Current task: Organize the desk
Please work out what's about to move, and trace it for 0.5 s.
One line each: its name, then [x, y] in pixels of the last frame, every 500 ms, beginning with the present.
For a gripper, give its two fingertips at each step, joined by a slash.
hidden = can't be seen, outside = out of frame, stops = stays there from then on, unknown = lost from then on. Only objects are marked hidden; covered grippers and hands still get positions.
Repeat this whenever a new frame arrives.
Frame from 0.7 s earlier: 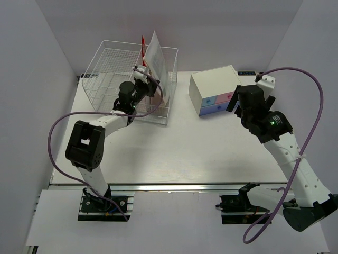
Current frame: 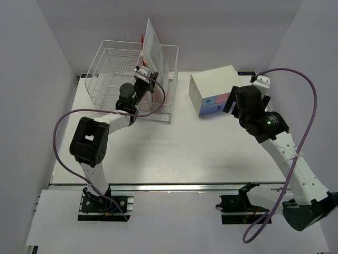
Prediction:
white document folder: [155, 62] [168, 69]
robot's left gripper: [157, 72]/[157, 72] [160, 87]/[163, 88]

